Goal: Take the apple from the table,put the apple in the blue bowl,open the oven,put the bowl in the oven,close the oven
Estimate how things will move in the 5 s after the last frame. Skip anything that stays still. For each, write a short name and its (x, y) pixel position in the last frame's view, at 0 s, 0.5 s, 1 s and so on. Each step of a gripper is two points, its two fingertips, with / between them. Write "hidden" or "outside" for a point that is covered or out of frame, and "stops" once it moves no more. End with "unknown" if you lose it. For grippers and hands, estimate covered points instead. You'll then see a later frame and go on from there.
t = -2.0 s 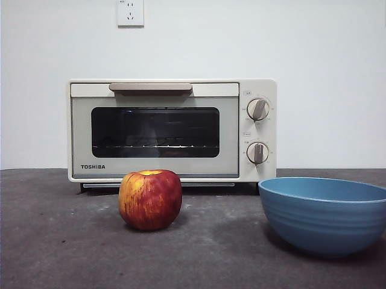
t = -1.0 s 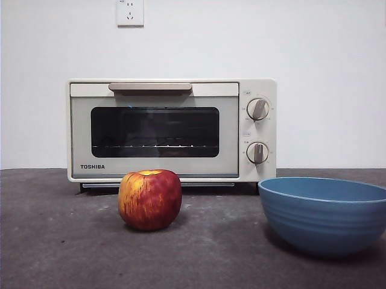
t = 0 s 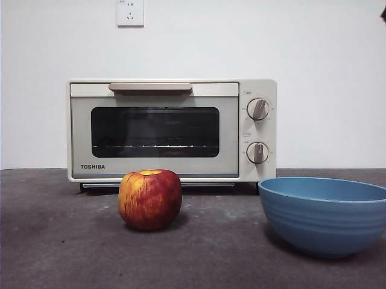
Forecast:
red and yellow apple: (150, 200) (150, 200) (150, 200) (150, 200) (150, 200) (150, 200) (161, 174) (185, 105) (315, 107) (321, 163) (329, 207)
right gripper: (381, 14)/(384, 20) (355, 7)/(371, 32) (319, 9)/(357, 57) (216, 34)/(259, 74) (125, 128)/(179, 140) (118, 192)/(177, 186) (128, 187)/(187, 178) (154, 115)/(212, 113) (285, 125)/(349, 107) (287, 179)/(353, 165) (305, 178)/(349, 168)

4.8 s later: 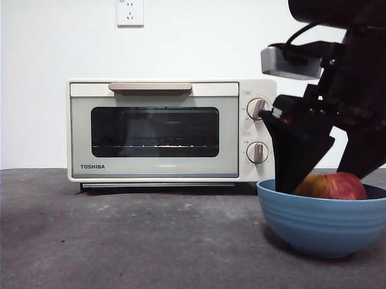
red and yellow apple: (328, 207) (330, 208) (331, 209) (331, 209) (331, 209) (331, 209) (331, 209) (323, 207) (301, 187) (217, 99) (182, 108)
blue bowl: (323, 216) (324, 217) (324, 217) (324, 217) (324, 217) (324, 217) (324, 217) (319, 215) (299, 197) (214, 108) (182, 115)
oven door with glass window: (155, 130) (155, 130) (155, 130) (155, 130) (149, 139) (141, 178) (139, 188) stops
left gripper: outside outside (109, 50)/(112, 46) (139, 81)/(142, 78) (128, 112)/(133, 110) (115, 87)/(121, 84) outside outside outside outside outside
right gripper: (282, 197)/(338, 187) (345, 145)/(367, 137) (385, 107)/(385, 101) (385, 99)/(385, 95) (385, 100)/(385, 95) (385, 112)/(385, 108) (357, 165)/(385, 166) (353, 188)/(377, 190) (341, 183)/(351, 184) (252, 105)/(259, 107) (215, 110)/(219, 118)

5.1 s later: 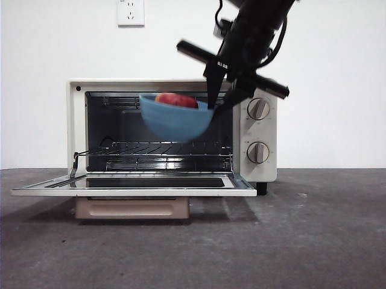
red and yellow apple: (176, 111) (180, 117) (176, 122) (173, 125) (173, 125) (173, 125) (173, 125) (173, 125) (173, 125) (173, 125) (176, 118)
blue bowl: (177, 118) (182, 122) (177, 129) (174, 133) (174, 133) (174, 133) (174, 133) (174, 133) (174, 133) (174, 133) (177, 124)
oven door with glass window: (139, 188) (139, 188) (139, 188) (139, 188) (139, 188) (139, 188) (139, 188) (139, 188) (139, 188) (139, 188) (145, 161)
left gripper: outside outside outside outside outside outside outside (16, 116)/(19, 112) (29, 155)/(32, 151) (42, 197)/(45, 193) (53, 178)/(56, 175)
right gripper: (209, 112)/(212, 121) (212, 120)/(214, 126) (203, 122)/(211, 132) (198, 122)/(209, 133) (199, 112)/(212, 120) (204, 76)/(220, 81) (230, 21)/(250, 26) outside outside outside outside

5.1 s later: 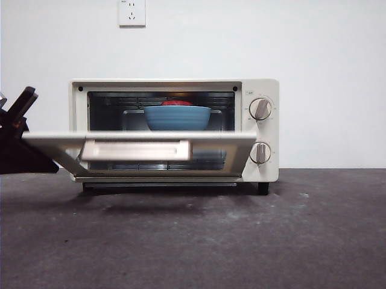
oven door with glass window: (147, 154) (155, 130) stops
left gripper: (55, 172)/(59, 169) (77, 121)/(79, 117) (57, 83)/(60, 79) (26, 47)/(30, 42) (15, 37)/(19, 31) (15, 36)/(19, 31) (15, 36)/(19, 30) outside outside outside outside
right gripper: outside outside outside (245, 18)/(268, 33) (247, 14)/(264, 26) (262, 22)/(267, 26) (261, 16)/(265, 20) stops

